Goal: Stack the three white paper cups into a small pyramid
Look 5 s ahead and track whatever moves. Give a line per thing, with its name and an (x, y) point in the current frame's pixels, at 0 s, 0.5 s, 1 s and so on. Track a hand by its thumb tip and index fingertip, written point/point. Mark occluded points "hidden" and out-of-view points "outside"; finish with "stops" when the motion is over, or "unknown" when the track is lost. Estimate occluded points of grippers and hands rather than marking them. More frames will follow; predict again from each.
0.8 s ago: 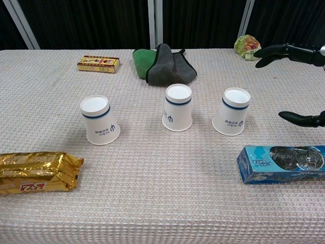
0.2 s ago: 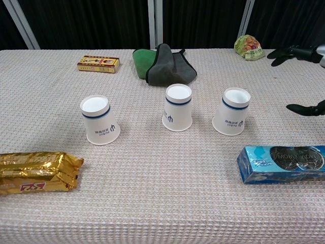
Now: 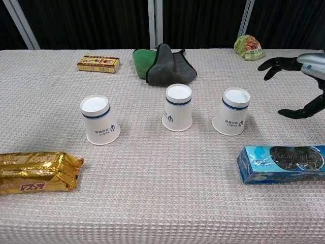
white paper cup: (232, 112) (232, 112) (226, 110) (212, 109) (200, 109) stops
white paper cup: (178, 108) (178, 108) (178, 108) (173, 108) (169, 108) stops
left robot hand: outside outside outside outside outside outside outside (41, 120)/(73, 77) (71, 127)/(99, 94) (85, 121)/(109, 91) (90, 118)/(110, 96)
right robot hand: (278, 112)/(258, 69) (247, 112)/(226, 83) (236, 111)/(218, 90) (221, 110)/(204, 89) (208, 109)/(191, 89) (210, 111)/(189, 84) (239, 90)/(215, 50) outside outside outside outside

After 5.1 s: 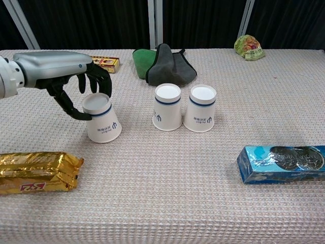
white paper cup: (102, 118) (103, 81) (172, 65) (186, 70) (188, 71) (185, 71) (185, 72) stops
left robot hand: (91, 118)/(109, 97) (93, 79)/(109, 55) (163, 61)/(178, 37) (182, 67)/(197, 45) (186, 68)/(201, 47) (183, 67)/(198, 46) (182, 68)/(198, 47) (180, 70)/(197, 50) (178, 70)/(198, 48) (169, 71)/(196, 44) (93, 12)/(113, 0)

